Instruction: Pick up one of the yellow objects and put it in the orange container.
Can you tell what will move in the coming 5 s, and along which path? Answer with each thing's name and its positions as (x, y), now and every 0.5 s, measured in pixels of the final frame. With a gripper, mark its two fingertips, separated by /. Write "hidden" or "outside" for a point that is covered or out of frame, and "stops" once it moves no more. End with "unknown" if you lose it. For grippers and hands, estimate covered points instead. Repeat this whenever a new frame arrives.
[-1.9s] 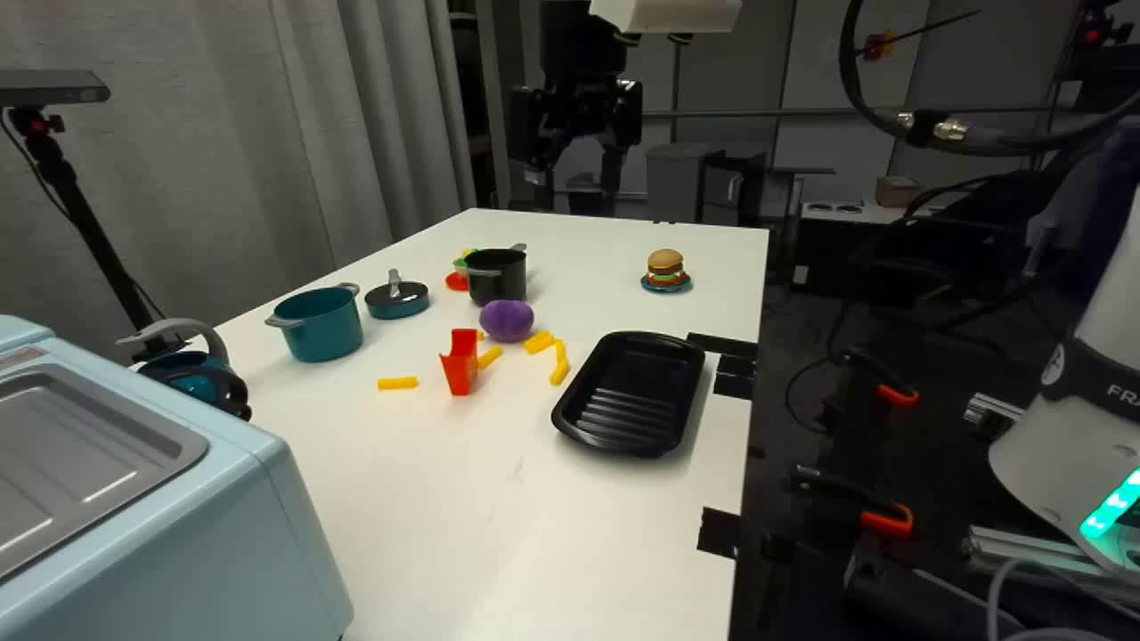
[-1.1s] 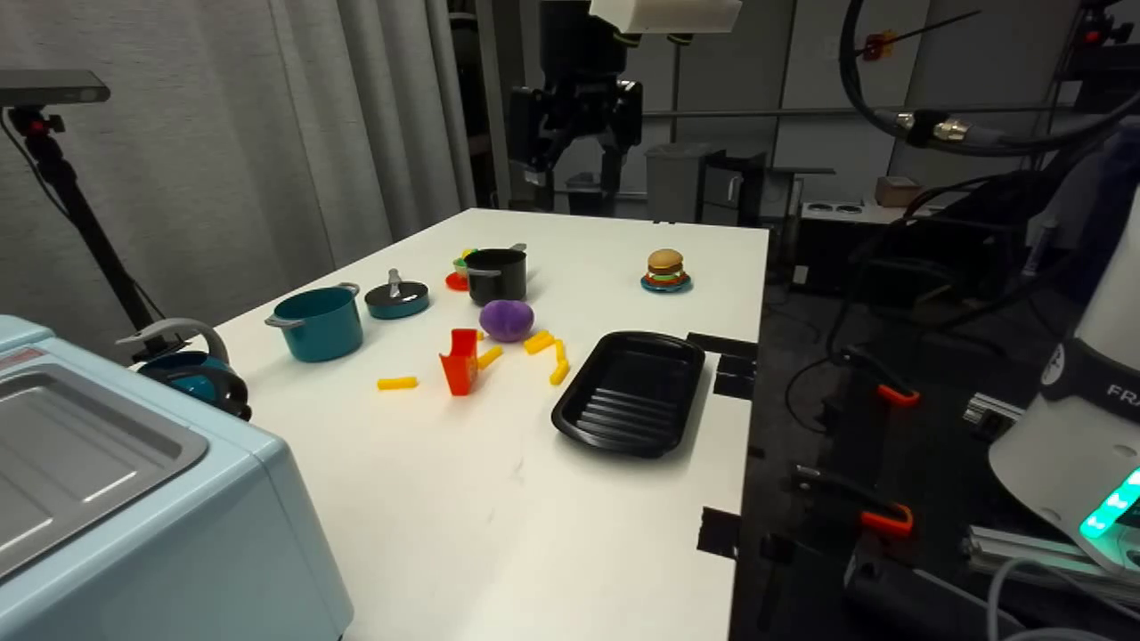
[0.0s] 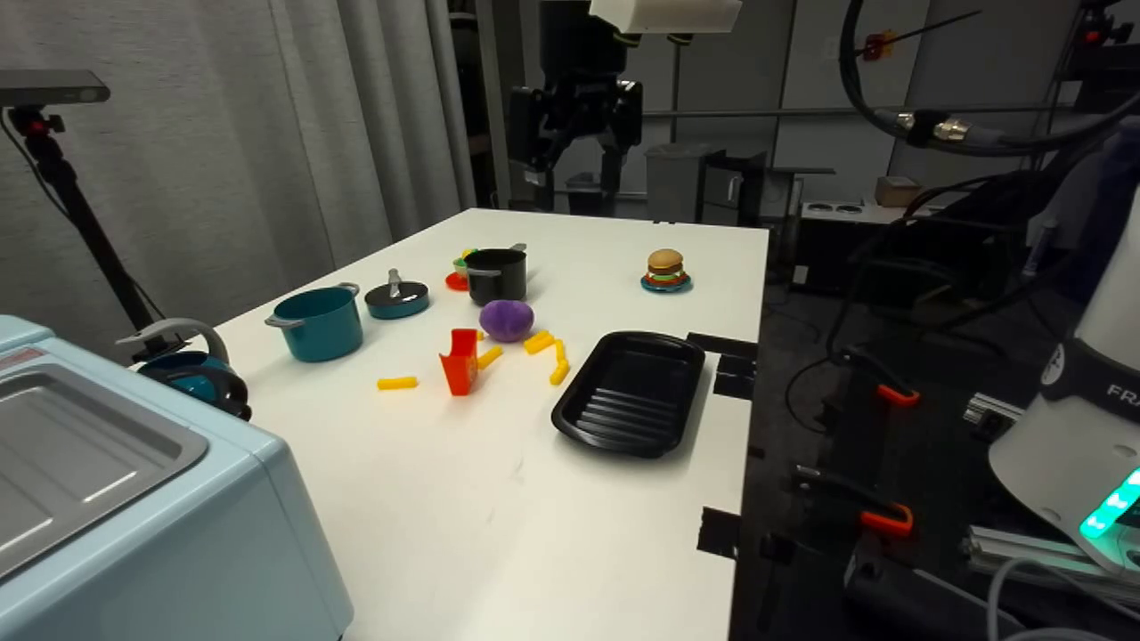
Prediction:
gripper: (606, 189)/(546, 207) (606, 189)/(546, 207) (606, 190)/(546, 208) (596, 209)/(537, 228) (582, 244)/(525, 266) (572, 260)/(517, 280) (572, 280)/(518, 298) (576, 300)/(525, 317) (582, 324)/(532, 342) (583, 333)/(534, 350) (580, 342)/(538, 358)

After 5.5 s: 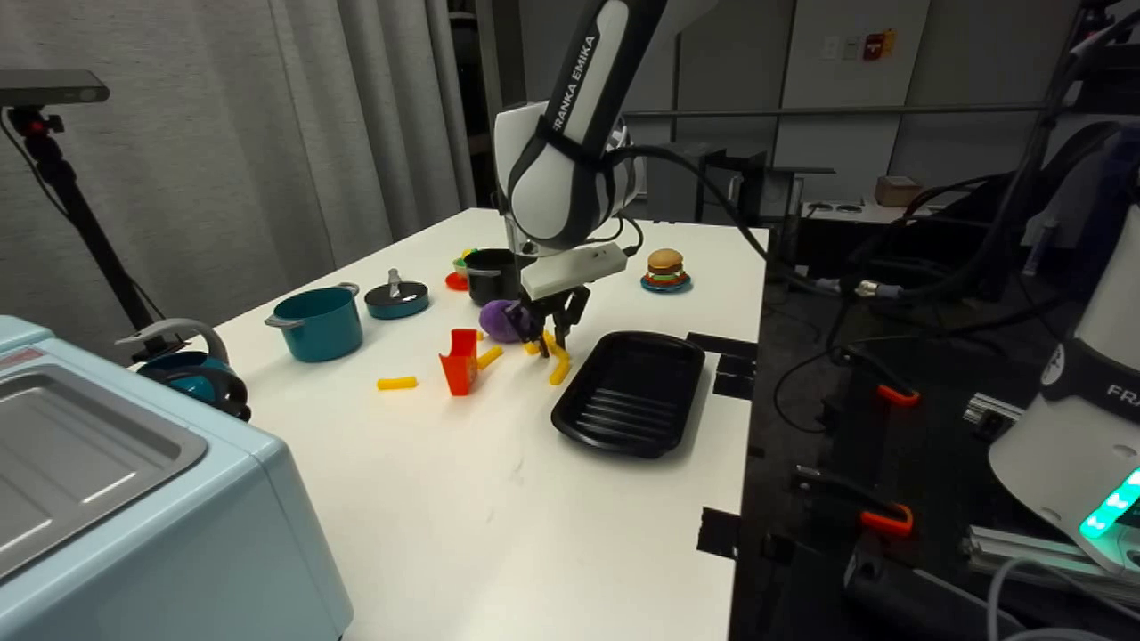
yellow toy fry: (556, 351) (543, 349) (508, 320) (475, 314) (452, 311) (456, 318) (462, 333) (460, 338) stops
gripper: (560, 348)/(543, 354) (544, 346)/(537, 349) (507, 318)/(499, 320) (465, 301)/(456, 303) (445, 304)/(437, 306) (452, 311)/(444, 313) (459, 326)/(451, 329) (459, 336)/(451, 339) (452, 331)/(444, 334) (449, 329)/(439, 333) (466, 324)/(428, 340)

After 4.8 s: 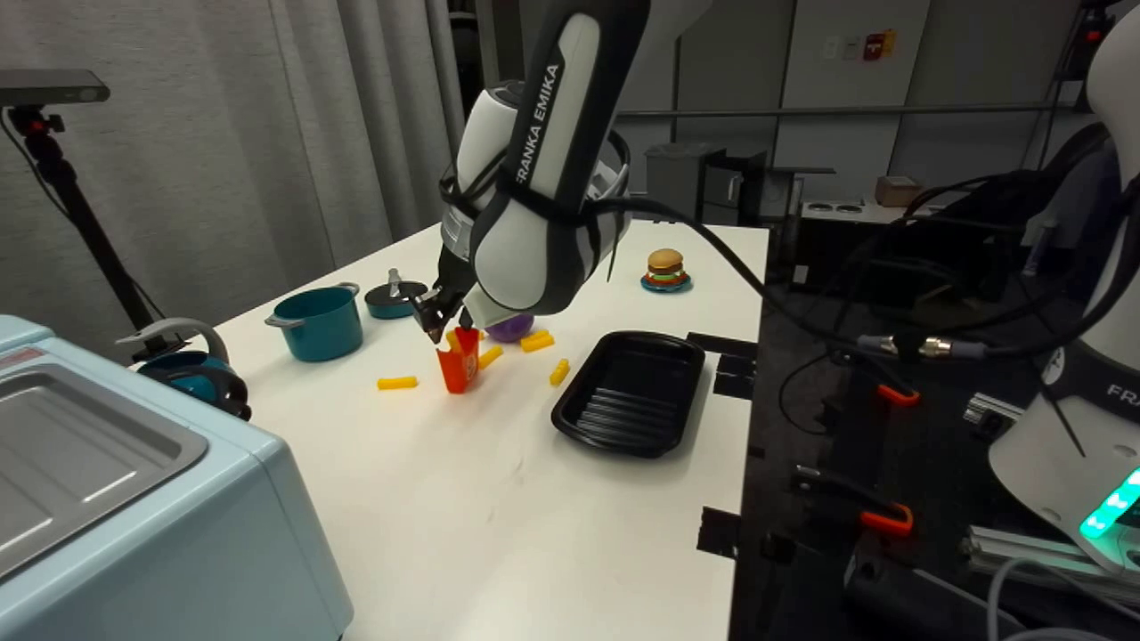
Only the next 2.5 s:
gripper: (460, 327)/(433, 338) (473, 318)/(420, 338) (465, 307)/(411, 326) (457, 285)/(399, 300) (464, 279)/(406, 293) (465, 279)/(408, 293)

